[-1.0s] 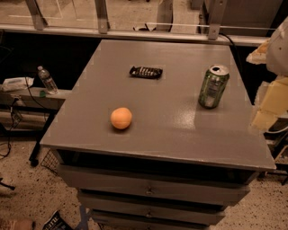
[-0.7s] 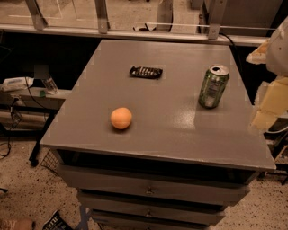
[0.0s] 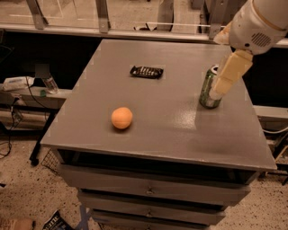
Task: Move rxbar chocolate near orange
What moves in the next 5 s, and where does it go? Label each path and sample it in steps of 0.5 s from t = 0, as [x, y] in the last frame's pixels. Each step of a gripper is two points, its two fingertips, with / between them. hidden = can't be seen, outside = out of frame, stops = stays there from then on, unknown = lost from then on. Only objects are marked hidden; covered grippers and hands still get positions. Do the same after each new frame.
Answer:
robot gripper: [214, 97]/[215, 40] [199, 88]/[202, 41] [183, 79]/[190, 41] [167, 73]/[176, 42] [152, 72]/[161, 42] [143, 75]/[153, 45] [139, 79]/[149, 50] [137, 82]/[148, 55] [136, 85]/[147, 59] [138, 84]/[147, 63] [139, 82]/[144, 68]

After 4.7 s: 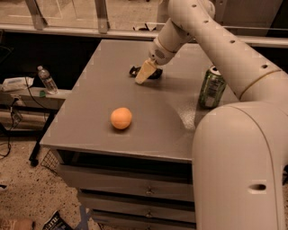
black rxbar chocolate bar: [146, 72] [144, 75] [139, 71] [136, 68] [136, 75] [139, 83] [141, 92] [142, 101] stops
robot gripper: [138, 83]/[146, 64] [139, 81]/[143, 70] [137, 75]/[139, 66] [134, 72]/[136, 62] [135, 79]/[134, 66] [138, 88]/[136, 75] [141, 97]/[138, 84] [143, 104]/[140, 91] [143, 107]/[140, 94] [143, 109]/[139, 91] [146, 114]/[137, 82]

